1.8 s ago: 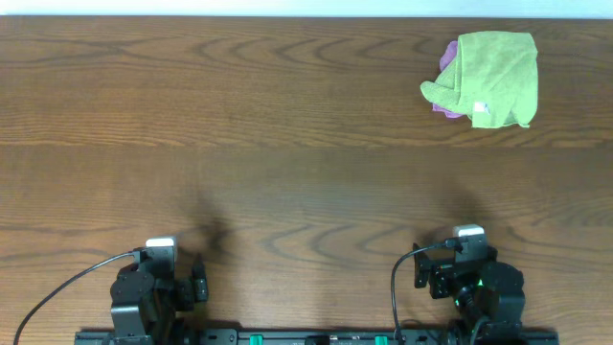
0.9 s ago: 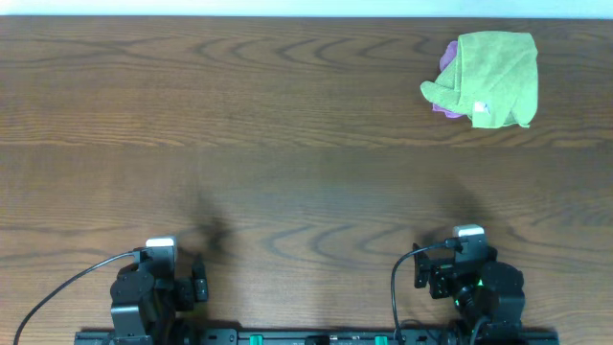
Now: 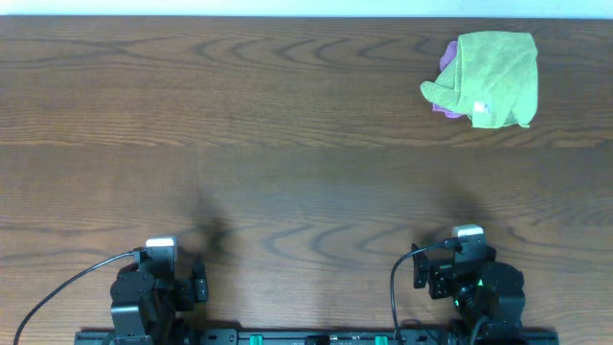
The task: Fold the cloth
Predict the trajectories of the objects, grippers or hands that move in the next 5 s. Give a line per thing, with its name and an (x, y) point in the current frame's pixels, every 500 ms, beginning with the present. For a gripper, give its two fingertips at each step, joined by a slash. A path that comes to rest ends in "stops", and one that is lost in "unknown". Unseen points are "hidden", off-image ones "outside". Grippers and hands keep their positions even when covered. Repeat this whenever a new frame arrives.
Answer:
green cloth with white tag: (495, 79) (495, 79) (495, 79) (495, 79) (495, 79) (495, 79) (465, 100) (427, 126) (389, 153) (289, 176) (326, 174)
robot's right gripper: (413, 247)/(460, 240) (418, 226)/(465, 227) (429, 175)/(480, 181) (443, 130)/(496, 138) (456, 76)/(504, 87) (446, 70)/(489, 80) (464, 78)/(472, 80) (489, 73)/(489, 73) (399, 120)/(399, 120) (270, 146)/(270, 146) (342, 121)/(356, 118)

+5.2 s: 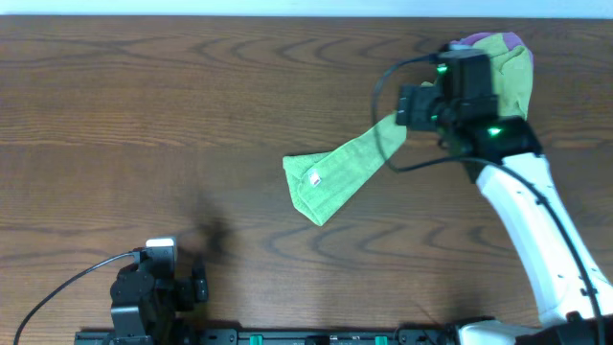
green cloth with white tag: (340, 173) (340, 173) (340, 173) (340, 173) (340, 173) (340, 174) (340, 175) (347, 187) (355, 198) stops
robot's left gripper: (150, 258)/(199, 257) (150, 258)/(199, 257) (150, 258)/(199, 257) (150, 258)/(199, 257) (150, 258)/(199, 257) (150, 258)/(199, 257) (150, 258)/(199, 257) (150, 258)/(199, 257) (148, 254)/(197, 253) (157, 245)/(206, 247) (159, 245)/(208, 247)
robot's right gripper: (406, 96)/(454, 101) (382, 110)/(422, 113) (378, 117)/(409, 120) (382, 120)/(409, 122) (384, 117)/(407, 119) (385, 119)/(405, 120) (396, 130)/(396, 130) (414, 155)/(414, 155) (382, 184)/(417, 177) (361, 170)/(386, 159) (315, 183)/(335, 166)

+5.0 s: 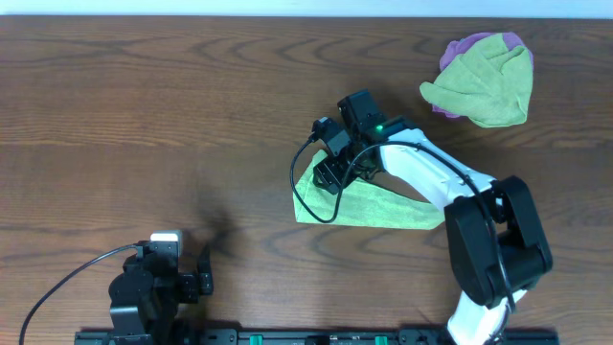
green cloth with white tag: (355, 198) (355, 198) (355, 198) (355, 198) (355, 198) (345, 189) (303, 147) (304, 111) (313, 90) (326, 87) (340, 85)
robot's right gripper: (315, 183)/(335, 166) (316, 182)/(335, 166) (314, 169)/(330, 155) (312, 179)/(327, 164) (319, 180)/(322, 178) (304, 159)/(304, 159) (267, 112)/(267, 112) (294, 40)/(294, 40) (358, 11)/(358, 11) outside (398, 18)/(398, 18)

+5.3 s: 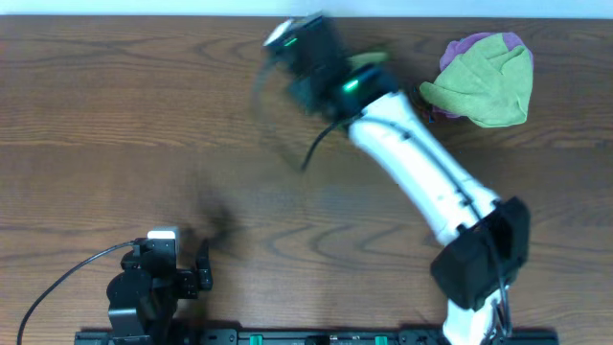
green cloth with white tag: (348, 83) (311, 115) (306, 114) (306, 114) (306, 114) (306, 114) (306, 115) (324, 135) stops
robot's left gripper: (157, 239)/(206, 241) (150, 239)/(200, 239) (149, 238)/(199, 237) (149, 239)/(199, 236) (149, 239)/(198, 236) (149, 239)/(198, 236) (149, 239)/(198, 236) (148, 236)/(198, 233) (161, 229)/(209, 230) (177, 184)/(222, 186) (212, 190)/(247, 187)
robot's right gripper: (289, 82)/(292, 78) (249, 124)/(273, 90) (359, 81)/(394, 65) (356, 113)/(379, 101) (350, 109)/(368, 100) (349, 111)/(357, 107) (358, 129)/(358, 129) (346, 171)/(369, 159) (376, 147)/(405, 138) (368, 179)/(386, 178) (370, 173)/(374, 172)

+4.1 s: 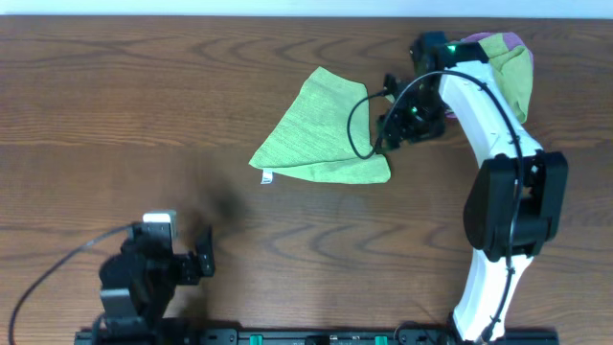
green cloth with white tag: (324, 135) (324, 136) (324, 136) (325, 137) (335, 153) stops
robot's left gripper: (162, 225)/(210, 226) (186, 182)/(229, 183) (213, 188)/(248, 186) (214, 172)/(248, 171) (214, 168)/(248, 165) (211, 167)/(246, 164) stops
robot's right gripper: (379, 151)/(407, 144) (365, 176)/(383, 175) (372, 173)/(372, 173) (365, 155)/(368, 153) (351, 201)/(364, 184) (369, 188)/(393, 178) (367, 201)/(389, 193) (373, 200)/(396, 192) (375, 202)/(395, 196) (376, 203)/(392, 199) (376, 202)/(386, 200)

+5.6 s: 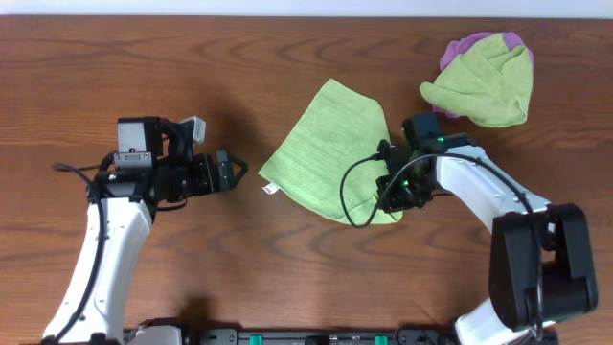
green cloth with white tag: (335, 156) (335, 156) (335, 156) (335, 157) (334, 156) (334, 154) (335, 154) (338, 153) (336, 116) (331, 90) (326, 80)
robot's left gripper: (212, 174)/(246, 167) (214, 180)/(247, 169) (214, 180)/(247, 169) (214, 180)/(247, 169) (222, 179)/(254, 167) (251, 176)/(279, 163) (266, 174)/(288, 163) (288, 162)/(288, 162) (280, 70)/(280, 70) (266, 26)/(267, 26) (261, 78)/(261, 78)
robot's right gripper: (379, 206)/(379, 206) (375, 208)/(384, 206) (375, 208)/(383, 207) (378, 215)/(378, 215) (374, 207)/(374, 207) (375, 203)/(375, 203) (373, 203)/(373, 203) (370, 194)/(370, 194) (375, 118)/(375, 118) (395, 32)/(395, 32) (397, 70)/(397, 70)

